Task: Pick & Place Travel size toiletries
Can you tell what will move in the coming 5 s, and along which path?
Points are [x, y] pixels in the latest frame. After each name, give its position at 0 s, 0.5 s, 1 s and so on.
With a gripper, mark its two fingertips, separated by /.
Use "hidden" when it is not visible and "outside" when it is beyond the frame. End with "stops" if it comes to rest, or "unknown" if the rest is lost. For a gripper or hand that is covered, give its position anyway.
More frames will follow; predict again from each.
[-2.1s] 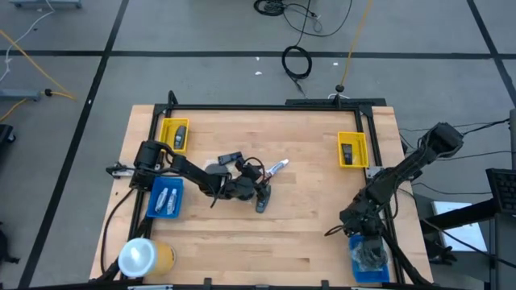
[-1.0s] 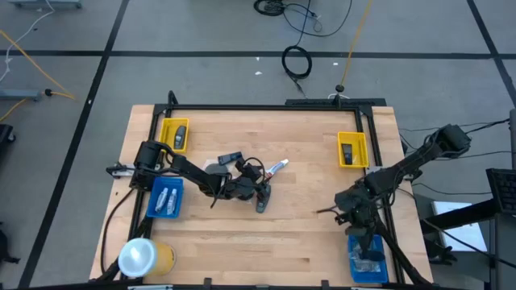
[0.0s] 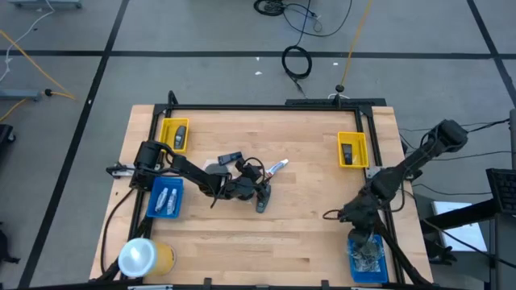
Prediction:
robot's left gripper: [265, 167]/[272, 177] [265, 167]/[272, 177] [263, 166]/[270, 177] [262, 189]/[265, 203] [262, 190]/[270, 202] [260, 190]/[270, 199] [265, 188]/[271, 196] [231, 150]/[238, 157] [233, 151]/[240, 162] [230, 154]/[238, 169] [235, 159]/[239, 166]
robot's right gripper: [360, 249]/[360, 249] [366, 255]/[366, 255] [305, 198]/[305, 198] [295, 180]/[298, 171] [291, 181]/[297, 168] stops

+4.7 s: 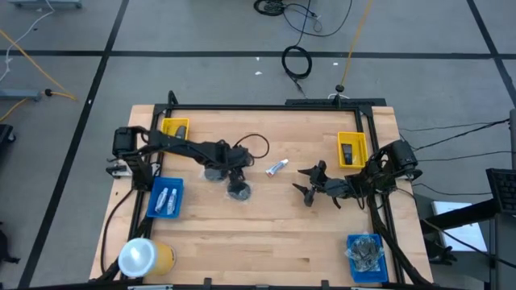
dark navy tube: hidden hidden [228, 152] [228, 152] [228, 152] [228, 152] [238, 157] [251, 162] [258, 169] [263, 175] [267, 179]
robot's left gripper: [232, 156]/[239, 168] [233, 160]/[237, 167] [175, 140]/[185, 143] [160, 139]/[172, 142] [176, 132]/[188, 137] [227, 143]/[230, 154] [232, 147]/[236, 157] [252, 158]/[253, 161] [268, 181]/[267, 184] stops
robot's right gripper: [292, 183]/[297, 172] [292, 183]/[297, 172] [292, 184]/[297, 172] [292, 184]/[297, 172] [292, 183]/[297, 172] [292, 184]/[297, 172] [288, 193]/[290, 179] [288, 192]/[288, 176] [276, 189]/[275, 176] [271, 191]/[268, 182] [270, 185]/[268, 175]

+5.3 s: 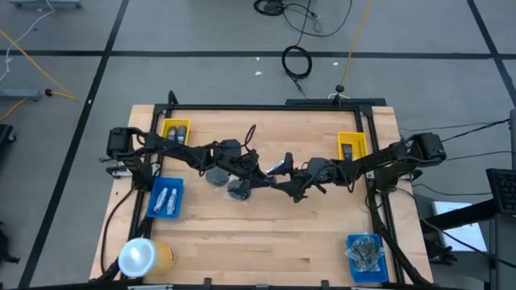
dark navy tube: [267, 179] [268, 180] [290, 180] hidden hidden hidden hidden hidden hidden hidden hidden
robot's left gripper: [270, 182]/[269, 185] [270, 182]/[269, 185] [274, 166]/[271, 179] [266, 164]/[269, 178] [267, 168]/[270, 181] [267, 168]/[270, 181] [267, 168]/[271, 181] [267, 170]/[271, 182] [270, 172]/[272, 185] [273, 169]/[277, 180] [278, 161]/[284, 171]
robot's right gripper: [270, 185]/[268, 173] [269, 184]/[268, 179] [281, 192]/[280, 186] [343, 164]/[346, 158] [358, 148]/[362, 142] [354, 151]/[358, 145] [355, 152]/[359, 145] [357, 152]/[362, 143] [345, 150]/[354, 142] [294, 183]/[296, 171] [305, 176]/[309, 166]

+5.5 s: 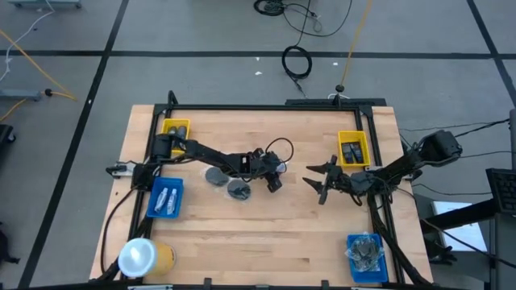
white toothpaste tube: [277, 168] hidden hidden hidden hidden [166, 202] stops
dark round item in clear plastic bag: [239, 190] [239, 190] [239, 190] [239, 190] [239, 190] [239, 190] [239, 190] [250, 192] [259, 194] [259, 193] [258, 198]
robot's left gripper: [277, 165]/[281, 172] [275, 170]/[275, 171] [222, 186]/[223, 188] [167, 196]/[168, 197] [156, 199]/[161, 202] [196, 186]/[203, 193] [231, 181]/[234, 189] [250, 188]/[251, 192] [256, 184]/[257, 186] [257, 182]/[258, 184] [265, 187]/[266, 190]
robot's right gripper: [305, 177]/[308, 167] [306, 181]/[309, 173] [304, 181]/[307, 172] [304, 181]/[307, 172] [304, 181]/[307, 172] [304, 181]/[307, 173] [283, 191]/[284, 180] [273, 200]/[270, 186] stops

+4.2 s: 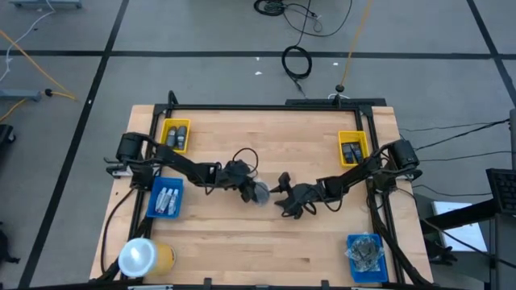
dark round item in clear plastic bag: [258, 193] [260, 194] [257, 201] [260, 204] [277, 207] [291, 211] [338, 219] [361, 243] [365, 251] stops
robot's left gripper: [252, 180]/[253, 183] [261, 183]/[262, 185] [251, 185]/[253, 188] [248, 200]/[249, 203] [268, 202]/[269, 205] [265, 186]/[266, 189] [267, 168]/[269, 171] [270, 175]/[272, 178] [274, 181]/[275, 183] stops
robot's right gripper: [274, 202]/[270, 192] [273, 203]/[268, 194] [276, 200]/[271, 191] [276, 201]/[271, 191] [277, 204]/[272, 194] [283, 207]/[282, 206] [341, 223]/[341, 222] [370, 252]/[371, 251] [364, 260]/[366, 260] [375, 270]/[378, 268] [366, 263]/[369, 262]

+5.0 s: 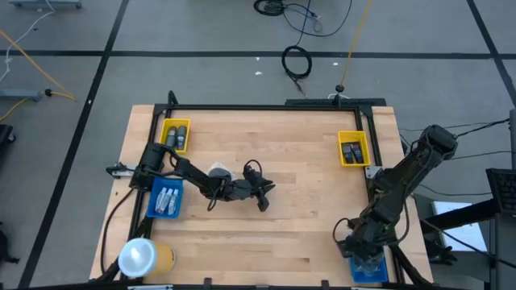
dark round item in clear plastic bag: [218, 176] [218, 176] [218, 176] [218, 176] [218, 176] [218, 176] [218, 174] [218, 171] [225, 173] [243, 182] [260, 191]
robot's left gripper: [274, 182]/[276, 185] [274, 182]/[276, 185] [274, 182]/[276, 185] [274, 182]/[276, 185] [274, 186]/[275, 189] [252, 187]/[252, 190] [230, 178]/[229, 189] [219, 179]/[217, 189] [230, 182]/[230, 183] [216, 166]/[218, 173] [247, 183]/[248, 188]
robot's right gripper: [366, 263]/[369, 262] [361, 263]/[367, 262] [373, 268]/[385, 265] [368, 251]/[368, 251] [373, 259]/[373, 259] [314, 206]/[314, 206] [305, 178]/[305, 178] [305, 173]/[305, 173] [304, 179]/[304, 179] stops

